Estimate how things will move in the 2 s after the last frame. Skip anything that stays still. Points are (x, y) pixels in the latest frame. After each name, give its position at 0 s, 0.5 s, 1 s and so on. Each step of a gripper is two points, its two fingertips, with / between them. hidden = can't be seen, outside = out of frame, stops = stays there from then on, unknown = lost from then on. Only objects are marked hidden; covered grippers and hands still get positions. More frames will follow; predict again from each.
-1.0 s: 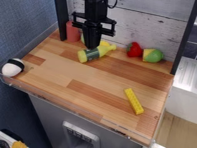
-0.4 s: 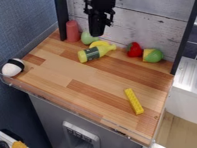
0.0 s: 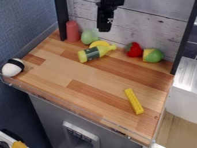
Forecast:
robot gripper: (103, 30)/(104, 31) (104, 30)/(106, 32) (96, 21)/(104, 29) (97, 34)/(104, 43) (99, 48)/(103, 57)

